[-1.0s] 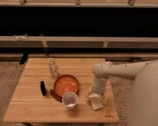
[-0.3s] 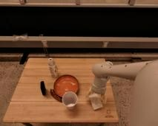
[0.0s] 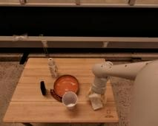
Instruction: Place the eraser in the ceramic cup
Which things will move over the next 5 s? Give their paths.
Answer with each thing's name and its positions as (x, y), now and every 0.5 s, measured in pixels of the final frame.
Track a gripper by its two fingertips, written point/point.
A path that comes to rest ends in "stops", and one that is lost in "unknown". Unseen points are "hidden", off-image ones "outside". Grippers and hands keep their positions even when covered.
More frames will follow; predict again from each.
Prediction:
robot's right gripper: (87, 97)/(105, 103) (87, 97)/(105, 103) (87, 97)/(105, 103) (88, 97)/(105, 102) (86, 91)/(104, 95) (66, 90)/(85, 88) (50, 95)/(69, 88) (43, 98)/(62, 88) (43, 98)/(62, 88) (41, 95)/(60, 86) (40, 92)/(57, 83)

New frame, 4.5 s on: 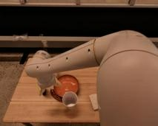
black eraser: (43, 88) (43, 88) (43, 88) (43, 88) (43, 88) (43, 88) (45, 85) (55, 88) (64, 93) (68, 97) (69, 99)
robot's right gripper: (41, 95)/(60, 86) (40, 92)/(57, 83) (35, 92)/(52, 82) (33, 92)/(49, 82) (38, 90)/(45, 86) (42, 88)/(43, 87) (43, 84)/(45, 83) (53, 86)/(54, 85) (64, 90)/(66, 90) (63, 97)/(73, 93) (58, 100)/(79, 94)

